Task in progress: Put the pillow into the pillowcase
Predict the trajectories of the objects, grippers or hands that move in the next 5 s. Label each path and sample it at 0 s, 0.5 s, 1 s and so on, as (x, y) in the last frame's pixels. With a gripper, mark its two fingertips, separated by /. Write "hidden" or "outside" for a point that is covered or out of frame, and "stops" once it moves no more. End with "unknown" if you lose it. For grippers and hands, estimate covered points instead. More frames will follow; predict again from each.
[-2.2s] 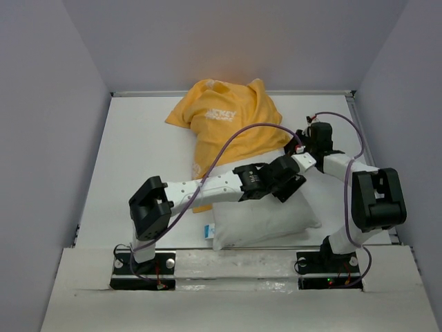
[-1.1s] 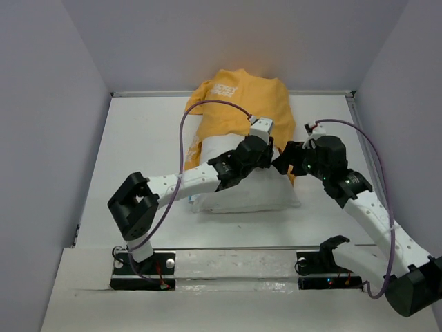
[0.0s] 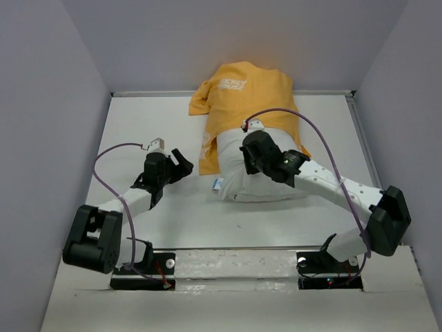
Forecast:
white pillow: (256, 135) (256, 135) (249, 147) (225, 153) (218, 152) stops
orange Mickey Mouse pillowcase: (249, 114) (249, 114) (239, 119) (223, 126) stops
robot's left gripper: (177, 171)/(192, 164) (204, 154)/(218, 149) (212, 148)/(212, 148) (180, 147)/(180, 147) (180, 142)/(180, 142) (180, 143)/(180, 143) stops
robot's right gripper: (247, 162)/(247, 162) (250, 164)/(250, 164) (247, 165)/(247, 165) (281, 138)/(287, 137) (264, 172)/(275, 172) (250, 182)/(257, 183) (251, 178)/(258, 180) (247, 172)/(255, 174) (252, 165)/(260, 166) (256, 167)/(264, 169) (249, 162)/(252, 164)

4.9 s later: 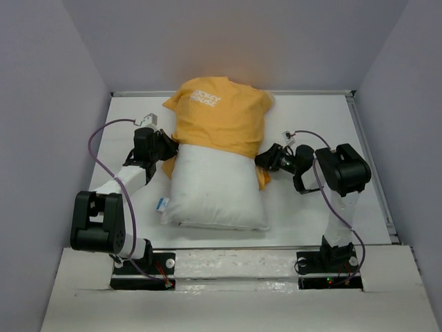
white pillow: (219, 154) (218, 156) (226, 147) (248, 77) (254, 83) (254, 91) (264, 90) (265, 85) (268, 81) (251, 107) (257, 96)
orange Mickey Mouse pillowcase: (220, 127) (221, 128) (228, 132) (238, 131) (244, 147) (252, 152) (263, 145) (263, 137) (262, 127) (252, 155) (260, 144)
robot's left gripper: (180, 146)/(180, 146) (181, 146)/(181, 146) (183, 141)/(183, 141) (171, 90)/(171, 90) (166, 75)/(166, 75) (197, 76)/(197, 76) (188, 64)/(188, 64) (208, 49)/(208, 49) (214, 56)/(214, 56) (188, 101)/(188, 101) (205, 83)/(205, 83)
robot's right gripper: (250, 160)/(255, 162) (253, 167)/(253, 167) (259, 159)/(259, 159) (282, 94)/(282, 94) (317, 75)/(317, 75) (321, 69)/(321, 69) (340, 64)/(340, 64) (324, 43)/(324, 43) (335, 56)/(335, 56) (332, 76)/(332, 76) (330, 61)/(330, 61)

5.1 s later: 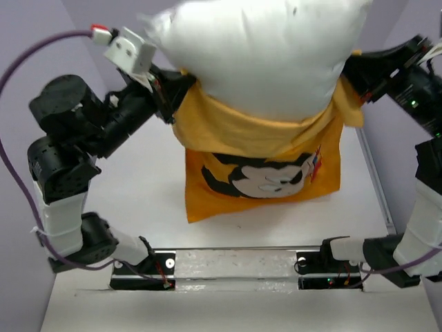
white pillow: (260, 93) (256, 79) (266, 88) (258, 89) (270, 75) (255, 89) (261, 83) (264, 99) (261, 104) (261, 99) (252, 102)
orange Mickey Mouse pillowcase: (262, 140) (253, 129) (257, 137) (249, 143) (269, 125) (252, 133) (259, 130) (263, 133) (261, 135) (259, 125) (250, 111)
robot's left gripper: (191, 73)/(191, 73) (196, 53)/(196, 53) (184, 42)/(184, 42) (192, 70)/(192, 70) (197, 55)/(197, 55) (175, 70)/(175, 70) (182, 56)/(182, 56) (181, 41)/(181, 41) (195, 67)/(195, 67) (182, 31)/(182, 31) (169, 71)/(169, 71)
robot's right gripper: (340, 52)/(340, 52) (327, 54)/(327, 54) (342, 63)/(342, 63) (334, 49)/(334, 49) (352, 22)/(352, 22) (341, 57)/(341, 57) (354, 33)/(354, 33) (366, 27)/(366, 27) (339, 52)/(339, 52) (348, 22)/(348, 22) (346, 33)/(346, 33)

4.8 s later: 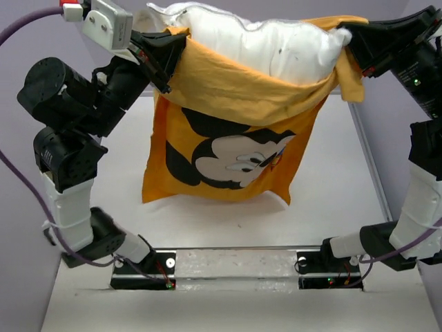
white pillow: (246, 98) (259, 106) (259, 122) (252, 111) (242, 130) (252, 127) (206, 57) (192, 106) (190, 159) stops
orange Mickey Mouse pillowcase: (242, 111) (260, 111) (261, 124) (256, 113) (247, 127) (254, 123) (209, 57) (197, 110) (199, 163) (202, 166) (202, 166)
robot's left gripper: (186, 35)/(186, 35) (177, 29)/(177, 29) (191, 29)/(191, 29) (192, 43)/(192, 43) (160, 57)/(160, 57) (185, 44)/(185, 44) outside (222, 102)/(222, 102) (199, 170)/(218, 184) (233, 183)/(250, 199) (236, 178)/(253, 196)
robot's right gripper: (345, 20)/(345, 20) (365, 25)/(365, 25) (345, 30)/(345, 30) (353, 27)/(353, 27) (344, 33)/(344, 33) (318, 15)/(318, 15) (294, 1)/(294, 1) (276, 130)/(276, 130) (281, 153)/(281, 153) (293, 137)/(306, 139) (265, 184)/(269, 185)

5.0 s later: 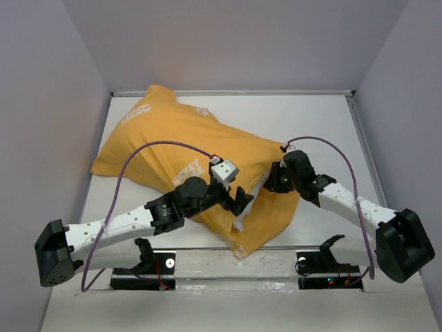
white pillow: (191, 160) (189, 158) (184, 153) (180, 149) stops
orange Mickey Mouse pillowcase: (202, 166) (200, 164) (195, 159) (192, 156) stops
robot's left gripper: (236, 178)/(253, 196) (236, 178)/(254, 196) (232, 178)/(251, 194) (235, 175)/(243, 182) (233, 166)/(236, 168) (233, 173)/(251, 188) (232, 174)/(250, 188) (234, 155)/(250, 171) (240, 159)/(251, 177) (238, 158)/(249, 177) (234, 156)/(237, 160)
robot's right gripper: (264, 184)/(268, 185) (251, 178)/(260, 179) (250, 158)/(256, 158) (257, 180)/(262, 179) (250, 192)/(252, 192) (252, 185)/(254, 185) (260, 184)/(262, 184) (264, 179)/(267, 178) (268, 178)/(271, 178) stops

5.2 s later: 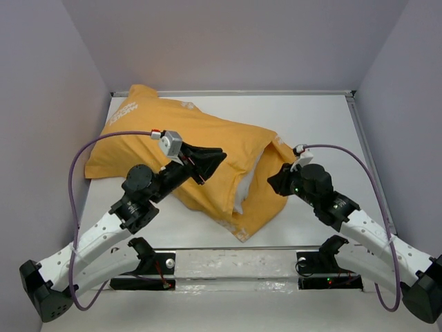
white pillow: (181, 149) (181, 149) (181, 149) (181, 149) (180, 147) (177, 143) (174, 146) (171, 143) stops
orange Mickey Mouse pillowcase: (192, 156) (192, 156) (192, 156) (192, 156) (191, 156) (189, 156) (186, 158) stops
robot's left gripper: (222, 149)/(226, 153) (213, 149)/(223, 156) (227, 163)/(245, 175) (238, 172)/(254, 185) (240, 178)/(240, 178) (231, 160)/(231, 160) (232, 170)/(232, 170) (229, 168)/(229, 168) (227, 169)/(227, 169) (227, 169)/(227, 169) (222, 165)/(222, 165)
robot's right gripper: (268, 178)/(270, 178) (264, 175)/(268, 174) (262, 172)/(266, 172) (266, 174)/(270, 173) (267, 174)/(271, 174) (254, 177)/(258, 176) (233, 183)/(241, 183) (228, 173)/(229, 174) (234, 176)/(242, 176) (232, 172)/(232, 172) (250, 179)/(250, 179)

